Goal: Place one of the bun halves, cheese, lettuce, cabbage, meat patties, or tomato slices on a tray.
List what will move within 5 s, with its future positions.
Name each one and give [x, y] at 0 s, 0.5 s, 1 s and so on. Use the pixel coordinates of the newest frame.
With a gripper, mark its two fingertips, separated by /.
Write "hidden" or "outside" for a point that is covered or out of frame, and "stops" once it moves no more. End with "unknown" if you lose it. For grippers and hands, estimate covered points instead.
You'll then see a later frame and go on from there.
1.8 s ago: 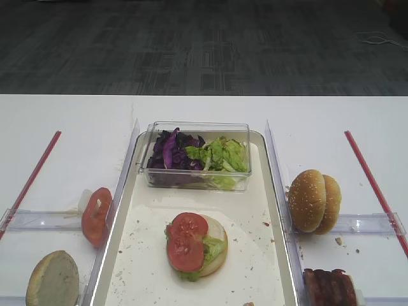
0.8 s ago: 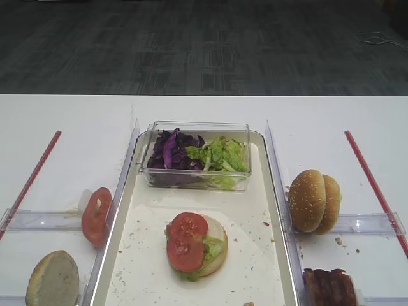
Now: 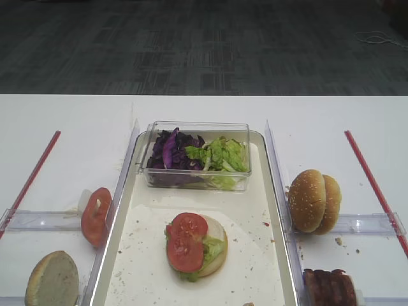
purple cabbage leaf: [170, 149] [170, 149] [170, 149] [170, 149] [170, 149] [170, 149] [169, 149] [169, 151] [168, 152] [166, 128] [161, 106]
robot's left gripper: outside outside [2, 147]/[37, 147] [25, 128]/[57, 128] [117, 121]/[145, 126] [158, 130]/[184, 137] [165, 135]/[185, 140] [165, 150]/[184, 155] [173, 152]/[175, 153] [172, 133]/[175, 134] [167, 104]/[170, 104]

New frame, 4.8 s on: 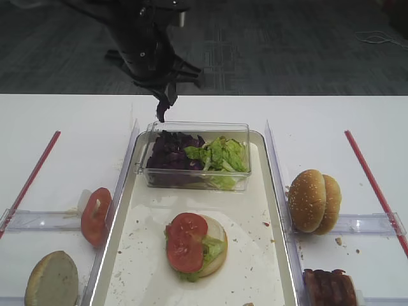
purple cabbage leaf: [166, 100] [156, 112] [146, 124] [107, 153] [107, 183] [165, 215] [176, 231] [178, 232] [182, 233] stops
robot's left gripper: [172, 101]/[174, 102] [156, 121]/[159, 122] [152, 125]/[155, 126] [120, 146]/[122, 147] [114, 171]/[117, 172] [180, 211]/[183, 213] [187, 228]/[189, 230] [189, 228]/[192, 231] [173, 216]/[206, 248] [181, 200]/[215, 231] [206, 141]/[245, 167]

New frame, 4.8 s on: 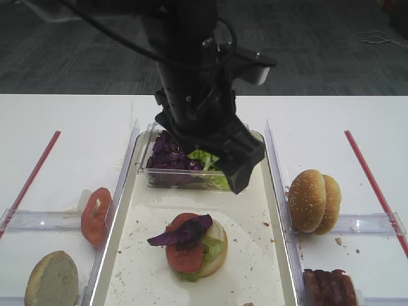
robot's left gripper: [199, 157]/[237, 185] [163, 117]/[199, 137] [33, 86]/[74, 90] [2, 85]/[45, 86] outside/[15, 148] outside outside outside stops

